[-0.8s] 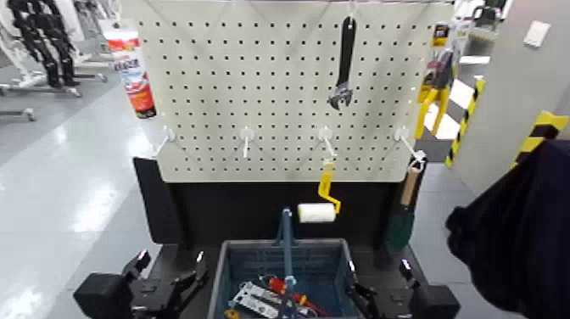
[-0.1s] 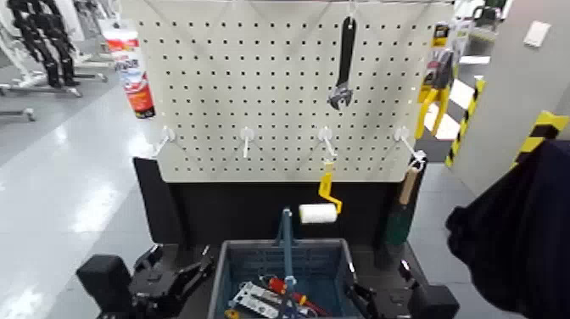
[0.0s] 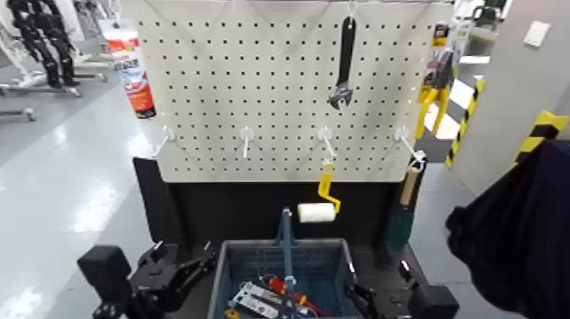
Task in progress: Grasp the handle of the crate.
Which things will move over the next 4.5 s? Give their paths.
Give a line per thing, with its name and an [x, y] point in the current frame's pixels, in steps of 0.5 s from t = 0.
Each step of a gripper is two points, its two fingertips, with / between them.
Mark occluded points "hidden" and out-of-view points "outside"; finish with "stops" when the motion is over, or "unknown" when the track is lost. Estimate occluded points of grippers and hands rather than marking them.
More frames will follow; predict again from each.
left black gripper: [161, 243]/[210, 244] [191, 243]/[229, 235] [221, 252]/[250, 233] [243, 257]/[268, 232] [257, 258]/[280, 230] [267, 261]/[291, 233] [275, 267]/[299, 241] [281, 270]/[304, 246] [287, 265]/[306, 246] [291, 255]/[307, 239]

